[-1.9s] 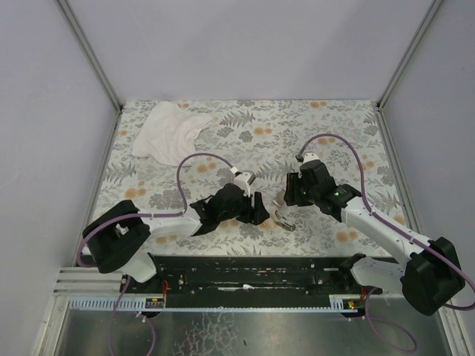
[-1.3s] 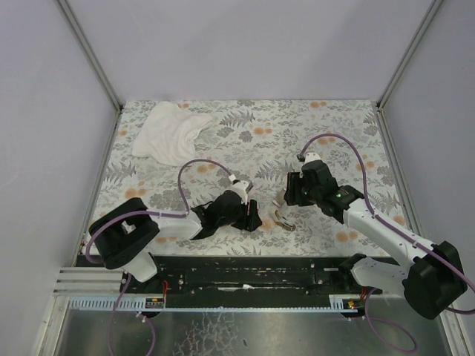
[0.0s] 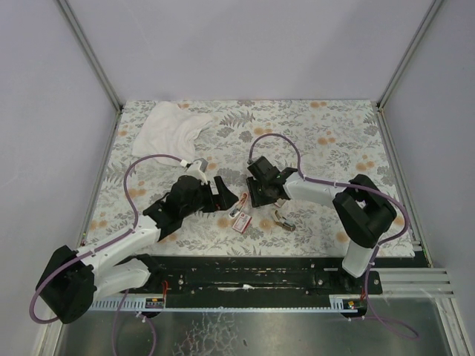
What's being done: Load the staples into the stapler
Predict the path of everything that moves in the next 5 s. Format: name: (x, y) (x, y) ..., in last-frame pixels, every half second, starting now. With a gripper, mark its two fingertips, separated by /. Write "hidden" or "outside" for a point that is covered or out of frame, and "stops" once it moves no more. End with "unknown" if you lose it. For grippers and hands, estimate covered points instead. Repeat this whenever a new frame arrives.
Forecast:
robot's left gripper: (221, 199)/(238, 198) (221, 199)/(238, 198) (221, 199)/(238, 198) (230, 200)/(242, 198) (238, 188)/(243, 190) (240, 183)/(241, 184) (240, 182)/(241, 183) (241, 182)/(241, 182) (242, 184)/(242, 185) (249, 203)/(250, 204) (250, 218)/(251, 219)
robot's right gripper: (253, 205)/(261, 203) (254, 205)/(261, 203) (256, 204)/(260, 203) (252, 181)/(256, 181) (238, 172)/(239, 172) (236, 175)/(237, 175) (236, 176)/(237, 175) (236, 177)/(237, 176) (238, 180)/(240, 178) (241, 190)/(246, 183) (244, 208)/(247, 204)

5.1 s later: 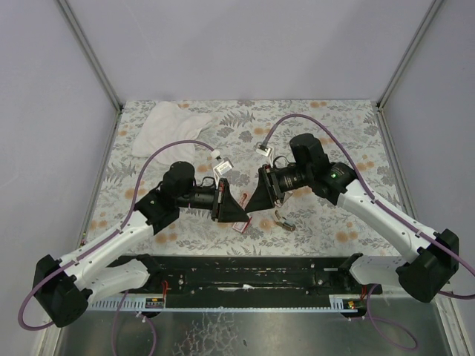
beige and metal mini stapler: (284, 221) (284, 221) (284, 221) (284, 221) (284, 221) (284, 221) (284, 223) (281, 227) (273, 233) stops
robot's left gripper: (250, 218)/(250, 219) (250, 219)/(250, 220) (251, 219)/(251, 220) (243, 207)/(252, 217) (256, 217)/(270, 220) (267, 217)/(282, 219) (276, 213)/(282, 214) (274, 216)/(276, 217) (262, 223)/(264, 225) stops
robot's right gripper: (245, 210)/(248, 206) (247, 211)/(249, 209) (248, 211)/(249, 210) (250, 207)/(252, 206) (279, 201)/(282, 200) (290, 199)/(292, 199) (291, 203)/(294, 202) (287, 210)/(290, 210) (278, 222)/(280, 221) (272, 229)/(274, 227) (269, 231)/(271, 229)

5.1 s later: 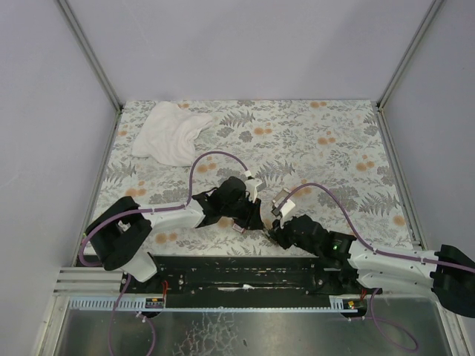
beige and metal mini stapler: (271, 234) (271, 234) (271, 234) (271, 234) (271, 234) (269, 234) (265, 234) (261, 234) (260, 234) (261, 234) hidden
robot's left gripper: (262, 226)/(264, 227) (262, 226)/(264, 227) (261, 226)/(264, 227) (261, 226)/(264, 227) (261, 226)/(263, 228) (260, 227)/(262, 228) (258, 226)/(261, 228) (251, 227)/(254, 227) (250, 228)/(253, 229) (254, 232)/(260, 234) (257, 238)/(270, 243)
robot's right gripper: (269, 231)/(271, 229) (269, 233)/(271, 231) (270, 233)/(272, 231) (270, 234)/(272, 232) (269, 233)/(272, 231) (268, 237)/(277, 230) (266, 228)/(280, 220) (272, 228)/(284, 228) (267, 235)/(273, 236) (267, 236)/(272, 236) (269, 235)/(276, 235)

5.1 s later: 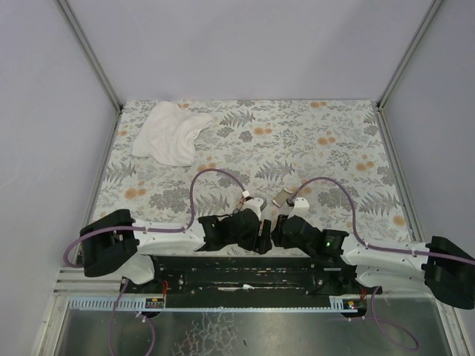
beige and metal mini stapler: hidden hidden (268, 229) (268, 229) (268, 229) (269, 231) (269, 232) (269, 235) (269, 239) (269, 238) (272, 206)
robot's left gripper: (256, 241)/(271, 247) (257, 228)/(270, 241) (261, 225)/(270, 241) (267, 226)/(271, 233) (259, 230)/(267, 241) (259, 236)/(266, 246) (261, 239)/(264, 243) (262, 244)/(266, 248) (264, 245)/(268, 248) (265, 244)/(268, 247) (271, 215)/(276, 217)
robot's right gripper: (271, 234)/(279, 234) (279, 224)/(296, 223) (276, 224)/(294, 222) (276, 222)/(294, 220) (276, 222)/(294, 220) (277, 222)/(296, 220) (275, 223)/(297, 223) (267, 227)/(285, 231) (261, 231)/(273, 237) (266, 231)/(270, 234) (275, 206)/(296, 212)

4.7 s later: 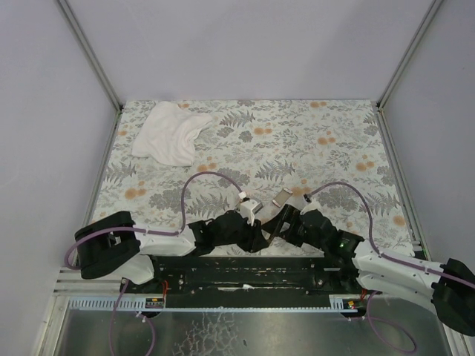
beige and metal mini stapler: (269, 237) (274, 190) hidden hidden hidden hidden hidden hidden hidden hidden hidden
robot's left gripper: (265, 241)/(269, 244) (267, 196)/(272, 197) (269, 181)/(274, 183) (258, 178)/(274, 183) (228, 182)/(249, 182) (217, 211)/(227, 207) (225, 213)/(232, 210) (229, 215)/(233, 213) stops
robot's right gripper: (262, 225)/(278, 233) (282, 200)/(304, 206) (291, 197)/(314, 204) (289, 198)/(312, 205) (264, 199)/(283, 197) (240, 190)/(255, 184) (236, 194)/(250, 187) (236, 197)/(247, 192) (235, 201)/(245, 196) (232, 205)/(243, 201) (229, 205)/(244, 200)

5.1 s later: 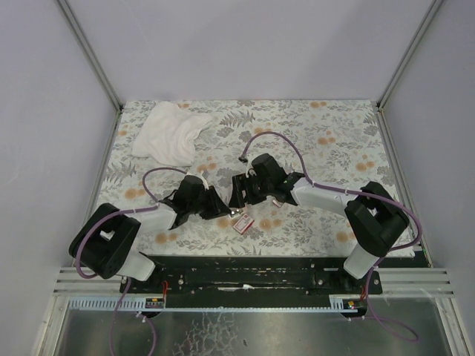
pink mini stapler: (236, 212) (237, 214) (237, 214) (238, 213) (240, 212) (243, 211) (246, 212) (246, 212) (246, 213) (255, 208) (257, 204)
robot's left gripper: (229, 212)/(232, 211) (229, 213)/(231, 212) (213, 205)/(225, 203) (231, 203)/(244, 209) (236, 212)/(241, 216) (239, 213)/(242, 216) (250, 210)/(253, 213) (254, 212)/(257, 214) (252, 206)/(267, 218) (244, 200)/(259, 200) (251, 207)/(258, 203)
robot's right gripper: (230, 205)/(244, 201) (229, 208)/(242, 206) (234, 201)/(250, 197) (253, 202)/(271, 200) (254, 203)/(272, 201) (253, 205)/(271, 208) (247, 202)/(259, 210) (252, 204)/(256, 210) (253, 204)/(256, 209) (252, 199)/(255, 204) (251, 194)/(253, 197)

